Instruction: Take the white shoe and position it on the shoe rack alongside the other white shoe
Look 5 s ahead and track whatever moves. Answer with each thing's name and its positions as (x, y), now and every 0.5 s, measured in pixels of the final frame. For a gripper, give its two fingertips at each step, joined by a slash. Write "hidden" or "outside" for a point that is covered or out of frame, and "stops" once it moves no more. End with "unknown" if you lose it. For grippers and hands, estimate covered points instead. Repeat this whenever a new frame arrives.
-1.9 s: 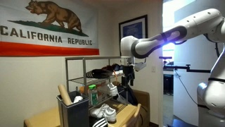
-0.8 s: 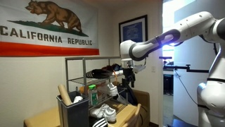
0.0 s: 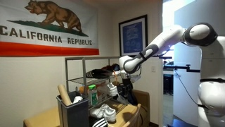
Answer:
gripper: (131, 95)/(127, 99) (125, 102)/(120, 106) (121, 104)/(116, 108) (120, 104)/(115, 109) (120, 106)/(115, 111) (118, 104)/(113, 109) (118, 105)/(113, 109) (119, 106)/(113, 111) (118, 106)/(112, 111) (118, 109)/(114, 112) (116, 111)/(114, 112)

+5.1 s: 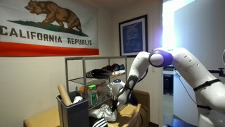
white sneaker: (103, 113) (103, 113) (105, 113) (109, 114) (113, 112) (114, 109) (117, 105) (121, 102) (119, 98) (119, 94) (117, 90)
gripper: (115, 111)/(115, 112) (115, 111)/(115, 112) (117, 111)/(116, 112) (119, 110)/(119, 111) (123, 107)/(122, 107) (124, 101)/(123, 102) (127, 97)/(126, 97) (130, 94)/(129, 94) (129, 90)/(128, 90) (128, 85)/(127, 85) (126, 81)/(126, 82)

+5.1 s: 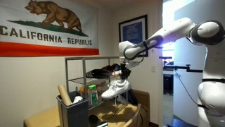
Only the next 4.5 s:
white sneaker: (117, 90) (113, 90) (109, 91) (107, 92) stops
gripper: (126, 81)/(125, 82) (123, 82)/(122, 82) (118, 86)/(117, 86) (114, 87)/(113, 88) (113, 88)/(112, 88) (115, 87)/(110, 89) (118, 86)/(111, 89) (120, 84)/(113, 88) (123, 82)/(116, 86) (126, 82)/(120, 85)

